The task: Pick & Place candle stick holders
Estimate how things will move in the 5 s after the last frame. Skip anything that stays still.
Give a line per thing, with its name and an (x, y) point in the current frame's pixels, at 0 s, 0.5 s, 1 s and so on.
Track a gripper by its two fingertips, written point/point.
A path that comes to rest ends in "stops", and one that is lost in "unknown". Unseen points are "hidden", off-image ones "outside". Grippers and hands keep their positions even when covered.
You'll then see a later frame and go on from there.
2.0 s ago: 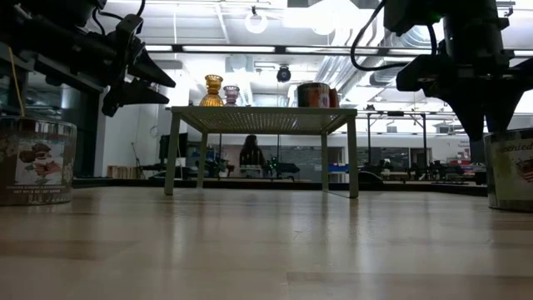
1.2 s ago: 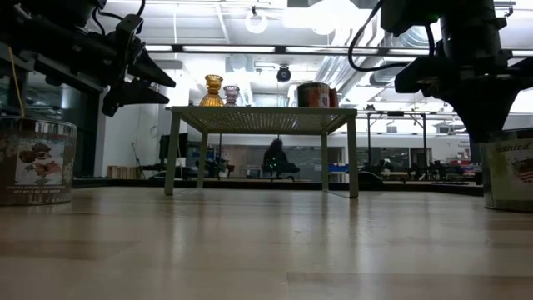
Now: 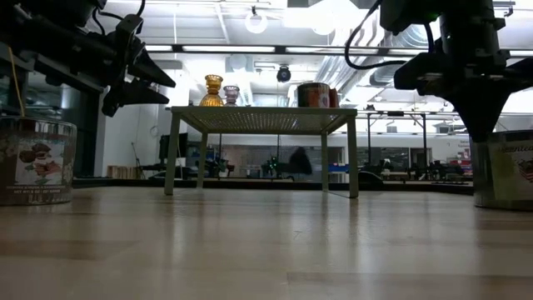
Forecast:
green-label candle jar: (513, 170) (505, 158) (477, 119) (433, 88) (396, 83) (360, 79) (315, 81) (311, 89) (294, 93) (280, 95) (279, 97)
robot's right gripper: (483, 151)/(483, 151) (475, 131)/(475, 131) (465, 92)/(465, 92) (412, 57)/(412, 57) (358, 49)/(358, 49) (350, 52)/(350, 52) (311, 57)/(311, 57) (299, 73)/(299, 73) (282, 77)/(282, 77) (270, 78)/(270, 78) (268, 83)/(268, 83)

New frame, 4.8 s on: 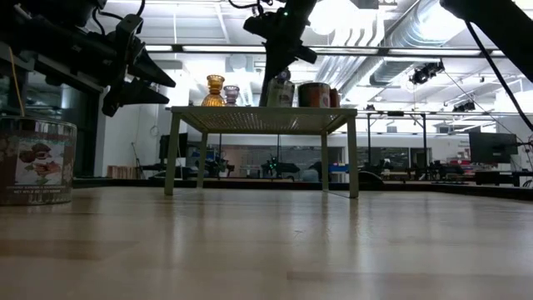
robot's right gripper: (268, 78)/(268, 78) (268, 86)/(268, 86) (269, 87)/(270, 87) (265, 85)/(274, 87) (255, 72)/(266, 78) (256, 58)/(266, 64) (278, 47)/(288, 52) (309, 51)/(314, 52) (316, 49)/(316, 49) (316, 40)/(316, 40) (313, 30)/(313, 30)

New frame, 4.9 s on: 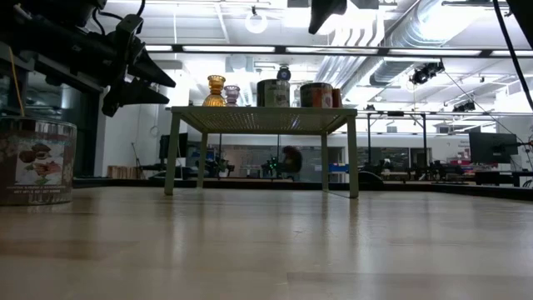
robot's left gripper: (171, 99)/(177, 84) (171, 99)/(177, 84) (171, 99)/(177, 84) (171, 99)/(177, 84) (171, 99)/(177, 84) (171, 99)/(177, 84) (171, 99)/(177, 84) (171, 99)/(177, 84) (169, 99)/(172, 82) (102, 89)/(112, 74) (42, 96)/(65, 88)
robot's right gripper: (314, 33)/(314, 33) (299, 19)/(299, 19) (301, 14)/(301, 14) (359, 44)/(359, 44) (375, 61)/(374, 62) (381, 72)/(381, 72) (395, 84)/(395, 84) (397, 77)/(397, 78) stops

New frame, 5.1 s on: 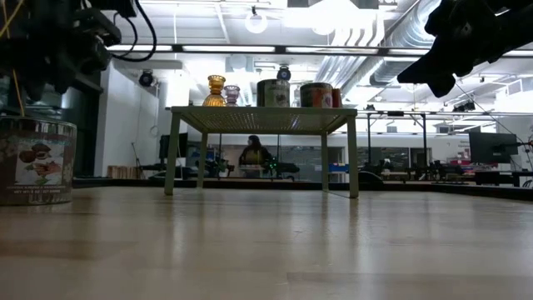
brown-label candle jar: (32, 161) (32, 161) (32, 161) (31, 161) (27, 161) (27, 161) (36, 161) (68, 161) (152, 163) (284, 171) (422, 172)
robot's left gripper: (34, 99)/(58, 92) (7, 105)/(31, 102) (4, 116)/(27, 117) outside/(15, 138) outside/(4, 138) outside/(0, 144) outside/(0, 144) (49, 139)/(49, 139) (119, 149)/(119, 149) (201, 153)/(202, 153) (218, 128)/(218, 128)
robot's right gripper: (397, 77)/(397, 78) (397, 77)/(397, 77) (398, 77)/(397, 77) (398, 76)/(398, 76) (398, 76)/(398, 76) (398, 76)/(398, 76) (398, 76)/(398, 76) (399, 75)/(399, 75) (390, 71)/(390, 71) (388, 61)/(387, 61) (390, 62)/(390, 62)

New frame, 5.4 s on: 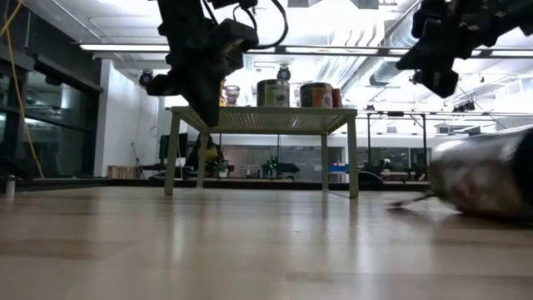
robot's left gripper: (216, 123)/(216, 123) (204, 105)/(204, 105) (208, 101)/(208, 101) (205, 107)/(209, 109) (205, 109)/(212, 111) (194, 90)/(200, 90) (185, 75)/(192, 74) stops
robot's right gripper: (394, 63)/(394, 63) (461, 92)/(461, 92) (524, 87)/(524, 87) outside outside outside outside outside outside outside outside

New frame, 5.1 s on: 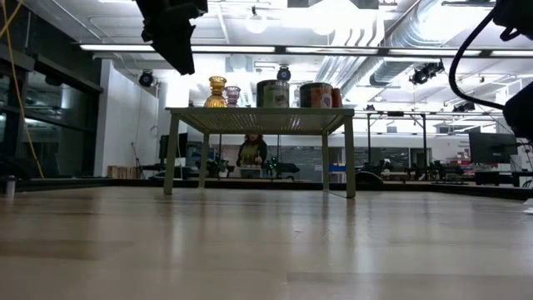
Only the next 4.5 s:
brown-label candle jar: hidden hidden hidden (479, 117) (408, 84) (368, 73) (335, 68) (317, 72) (308, 83) (306, 93)
robot's right gripper: outside outside (518, 183)/outside (430, 113)/(455, 141) (366, 77)/(380, 96) (333, 66)/(346, 76) (310, 48)/(322, 58) (284, 60)/(300, 67) (279, 69)/(298, 76) (281, 77)/(301, 84)

